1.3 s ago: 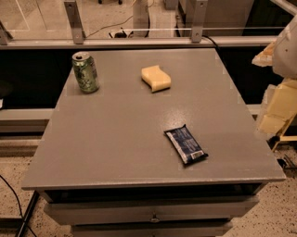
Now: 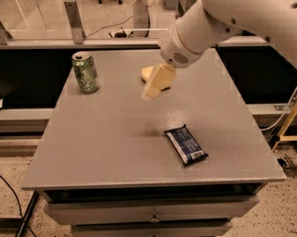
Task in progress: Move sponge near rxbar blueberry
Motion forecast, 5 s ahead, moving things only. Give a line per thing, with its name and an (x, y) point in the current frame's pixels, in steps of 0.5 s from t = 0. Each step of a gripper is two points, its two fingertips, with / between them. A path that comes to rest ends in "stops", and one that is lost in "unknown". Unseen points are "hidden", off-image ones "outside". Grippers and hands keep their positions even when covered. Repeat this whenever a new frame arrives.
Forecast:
yellow sponge: (156, 79) (156, 79) (156, 79) (156, 79) (156, 79) (155, 79) (154, 79) (153, 79) (157, 77) (179, 70) (203, 81)
robot gripper with yellow fingers: (145, 98)/(160, 43) (139, 88)/(158, 45) (138, 83)/(160, 49) (137, 87)/(160, 57) (139, 92)/(161, 64) (139, 90)/(160, 68) (142, 87)/(158, 72) (144, 87)/(157, 74) (149, 86)/(161, 73) (173, 80)/(182, 64) (199, 93)/(203, 73)

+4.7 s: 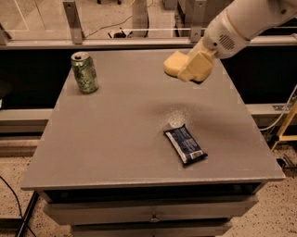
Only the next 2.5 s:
yellow sponge: (187, 67) (211, 88) (215, 106) (207, 120) (198, 128) (199, 128)
robot gripper with yellow fingers: (181, 78)/(190, 61) (208, 101)/(210, 79) (213, 120)/(212, 96) (206, 135)/(204, 107) (198, 147)/(194, 108) (216, 142)/(205, 87)

